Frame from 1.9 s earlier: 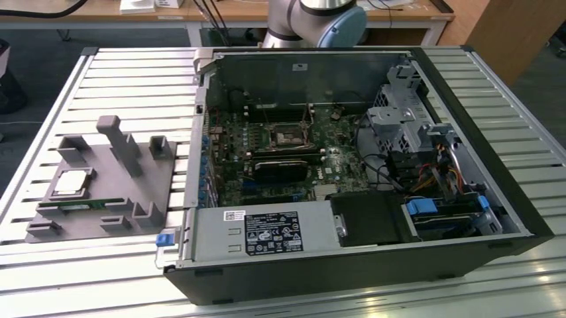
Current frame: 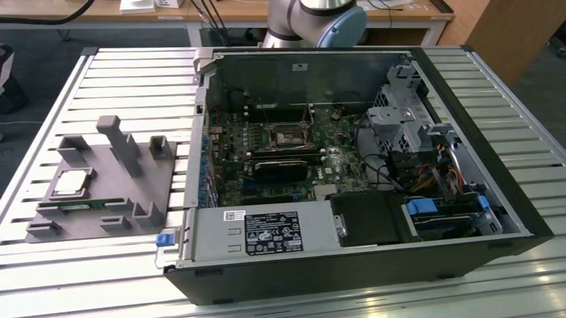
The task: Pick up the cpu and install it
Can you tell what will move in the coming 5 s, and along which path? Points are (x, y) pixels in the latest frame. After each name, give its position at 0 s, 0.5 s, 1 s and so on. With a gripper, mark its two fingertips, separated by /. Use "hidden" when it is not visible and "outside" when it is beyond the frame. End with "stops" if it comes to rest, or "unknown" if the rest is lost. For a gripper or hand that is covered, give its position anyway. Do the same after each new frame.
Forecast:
gripper: (12, 123)/(11, 123) (13, 123)/(12, 123) (14, 125)/(13, 125) (15, 126)/(15, 126) (17, 128)/(16, 128) (18, 129)/(17, 129) (19, 130)/(18, 130) (20, 131)/(19, 131) stops

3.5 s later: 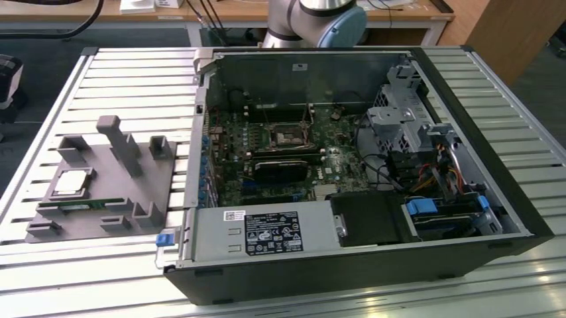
gripper: (20, 131)/(19, 131) (21, 132)/(20, 132) (21, 133)/(21, 133) (22, 133)/(22, 133) (23, 134)/(22, 134) (24, 135)/(23, 135) (24, 136)/(24, 136) (25, 136)/(25, 136) (26, 137)/(25, 137) (27, 138)/(26, 138) (32, 139)/(23, 139)

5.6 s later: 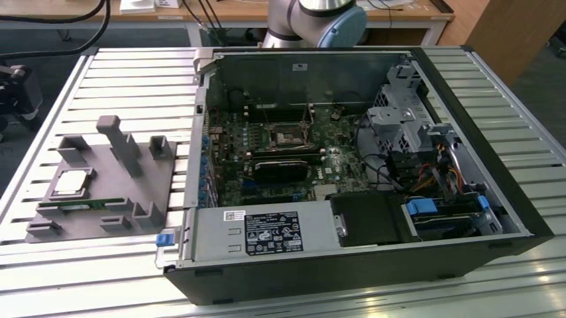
gripper: (43, 140)/(13, 140) (46, 141)/(12, 141) (48, 142)/(13, 142) (48, 143)/(14, 143) (49, 144)/(15, 144) (50, 145)/(16, 145) stops

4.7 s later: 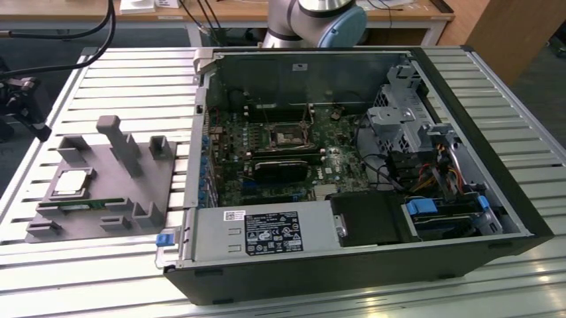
gripper: (52, 147)/(18, 147) (53, 148)/(19, 148) (53, 148)/(20, 148) (54, 149)/(21, 149) (55, 150)/(22, 150) (56, 152)/(24, 152) (57, 153)/(25, 153) (58, 154)/(26, 154) (59, 155)/(27, 155) stops

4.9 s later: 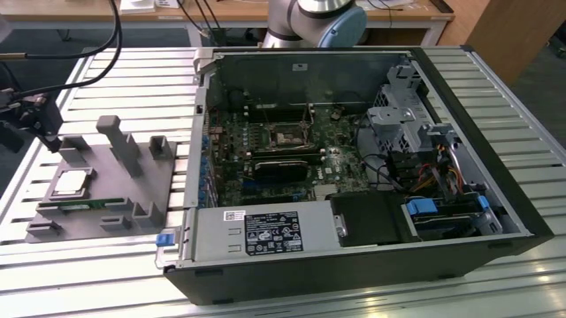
gripper: (61, 157)/(29, 157) (65, 158)/(25, 158) (67, 159)/(27, 160) (68, 161)/(28, 161) (69, 162)/(29, 163) (70, 163)/(31, 164) (72, 165)/(33, 166) (75, 168)/(37, 169) (76, 170)/(38, 170) stops

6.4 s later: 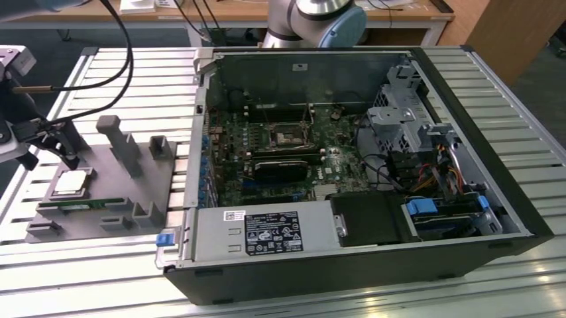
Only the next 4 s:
gripper: (80, 173)/(42, 174) (83, 175)/(46, 176) (86, 178)/(49, 179) (87, 180)/(52, 181) (90, 183)/(54, 183) (92, 185)/(57, 185) (93, 186)/(58, 187) stops

